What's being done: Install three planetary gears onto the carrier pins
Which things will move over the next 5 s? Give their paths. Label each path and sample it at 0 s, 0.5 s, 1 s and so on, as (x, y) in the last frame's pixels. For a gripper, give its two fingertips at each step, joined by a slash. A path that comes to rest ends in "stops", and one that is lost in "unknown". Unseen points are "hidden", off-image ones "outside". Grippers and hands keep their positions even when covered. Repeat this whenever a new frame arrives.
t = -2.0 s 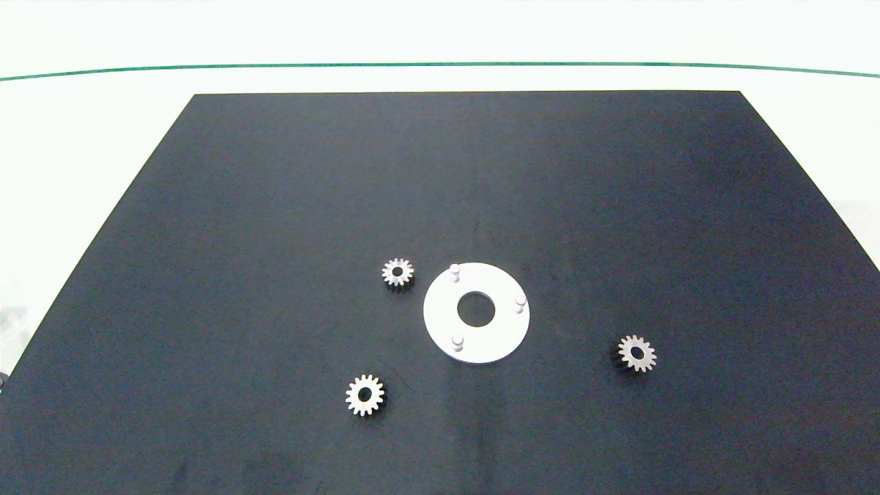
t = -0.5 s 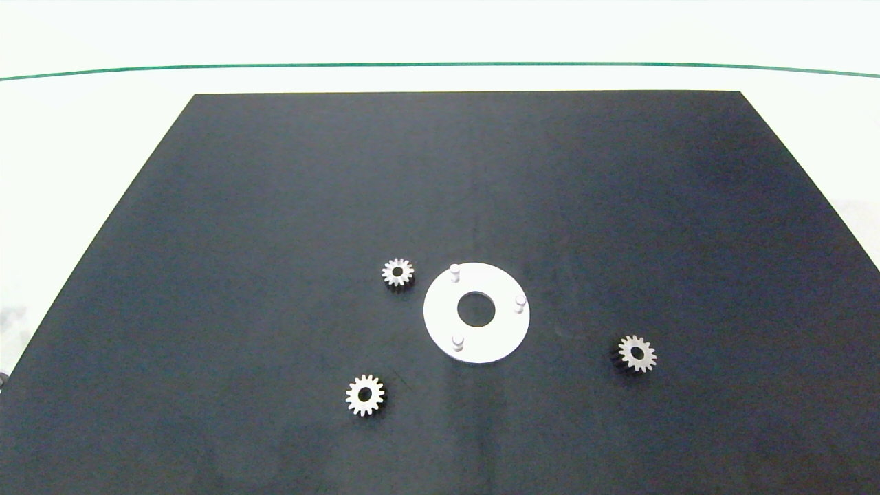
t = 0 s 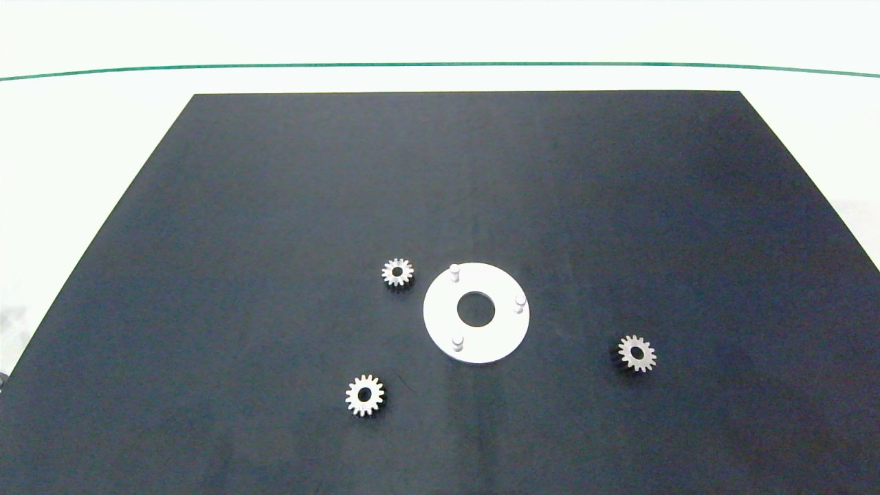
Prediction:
robot's right gripper: outside (836, 455)/outside (728, 418)/(789, 352) (673, 390)/(731, 333) (642, 391)/(697, 337) (618, 381)/(674, 334) (605, 374)/(659, 331) (602, 371)/(650, 333) (607, 365)/(646, 335) (613, 363)/(645, 339) (617, 359)/(640, 341)

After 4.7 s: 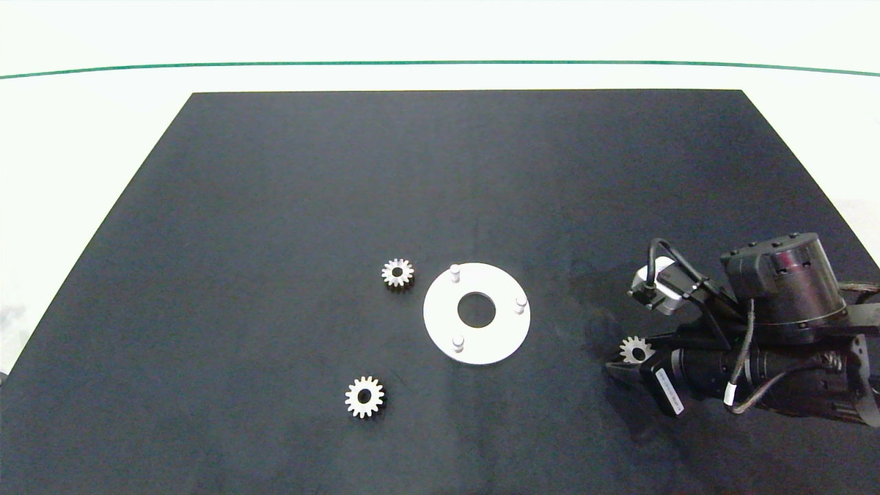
small silver gear: (634, 353) (633, 353) (633, 353) (634, 353) (638, 351) (645, 337) (637, 294) (565, 290) (548, 291) (536, 292) (527, 293)
robot's right gripper: (615, 361)/(643, 340) (619, 357)/(638, 343) (625, 355)/(635, 347) (630, 352)/(633, 349) (633, 349)/(633, 349) (645, 340)/(645, 340) (632, 287)/(632, 287) (562, 285)/(562, 285) (545, 289)/(545, 289) (532, 286)/(532, 286) (524, 289)/(524, 289)

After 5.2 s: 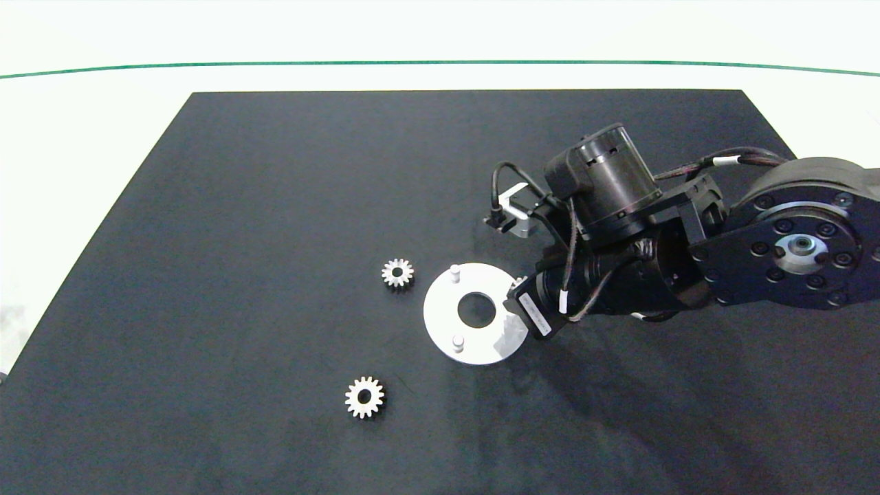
robot's left gripper: outside outside outside outside outside outside (23, 436)/outside (193, 387)/(255, 471) (239, 383)/(296, 467) (280, 375)/(334, 458) (312, 369)/(365, 452)
robot's right gripper: (522, 289)/(522, 289) (520, 290)/(520, 290) (521, 290)/(521, 290) (491, 317)/(546, 272) (491, 317)/(546, 272) (578, 284)/(648, 232) outside outside outside outside outside

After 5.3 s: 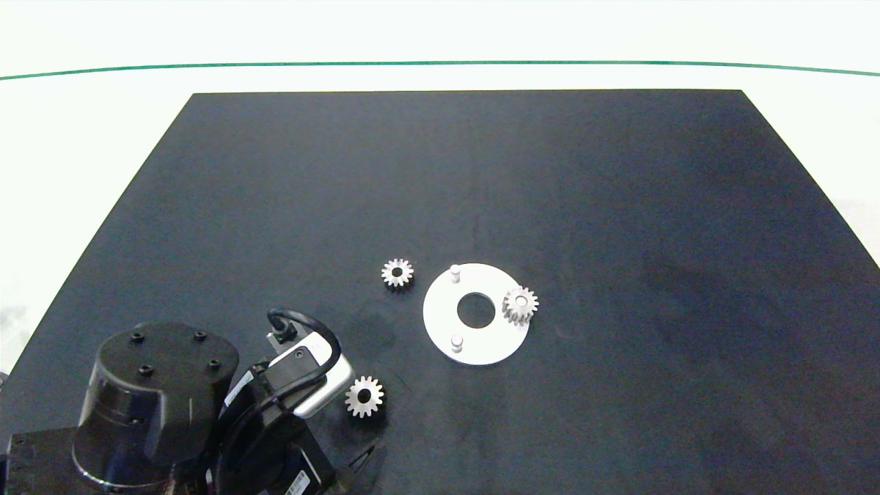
robot's left gripper: (322, 371)/(373, 452) (337, 370)/(387, 449) (343, 376)/(392, 455) (353, 382)/(394, 448) (357, 382)/(392, 436) (361, 388)/(387, 429) (365, 396)/(384, 426) (369, 403)/(380, 421) (373, 409)/(377, 416) (377, 407)/(377, 407) (376, 383)/(376, 383)

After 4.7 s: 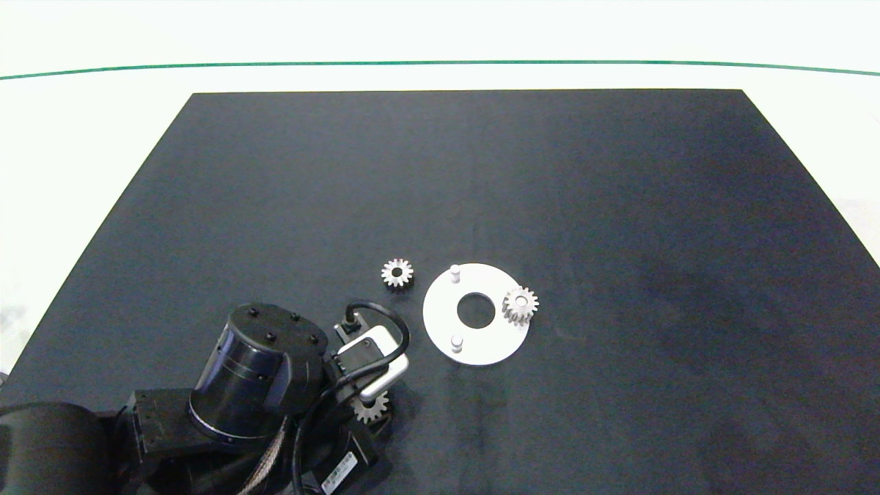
small silver gear: (370, 403) (375, 375) (406, 386) (440, 346) (456, 339) (464, 337) (462, 338) stops
robot's left gripper: (373, 406)/(373, 406) (384, 378)/(384, 378) (411, 390)/(411, 390) (440, 352)/(440, 352) (465, 340)/(465, 340) (477, 337)/(477, 337) (467, 343)/(467, 343) (467, 343)/(467, 343) (464, 343)/(464, 343) (460, 340)/(460, 340) (439, 304)/(483, 381)

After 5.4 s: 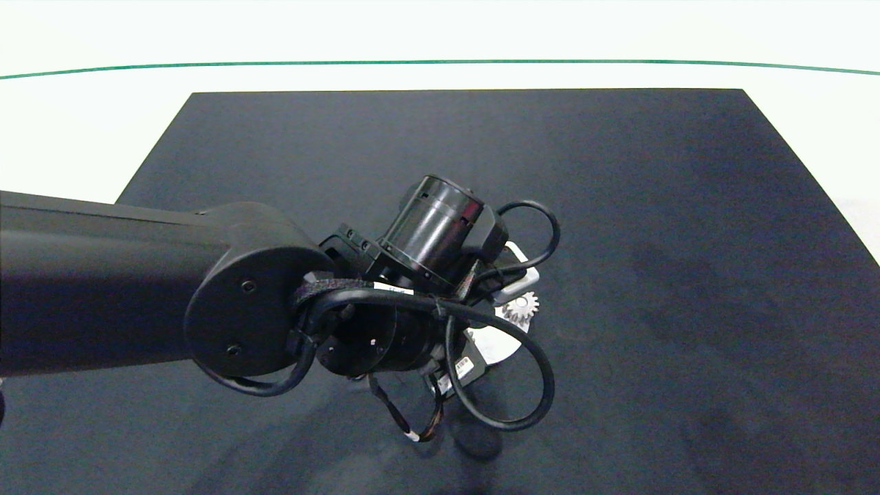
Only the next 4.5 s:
robot's left gripper: (439, 304)/(483, 380) (429, 264)/(477, 339) (384, 232)/(432, 292) (393, 245)/(439, 301) (372, 238)/(420, 293) (375, 239)/(425, 291) (377, 242)/(427, 292) (376, 249)/(425, 298) (376, 251)/(424, 300) (378, 256)/(417, 296)

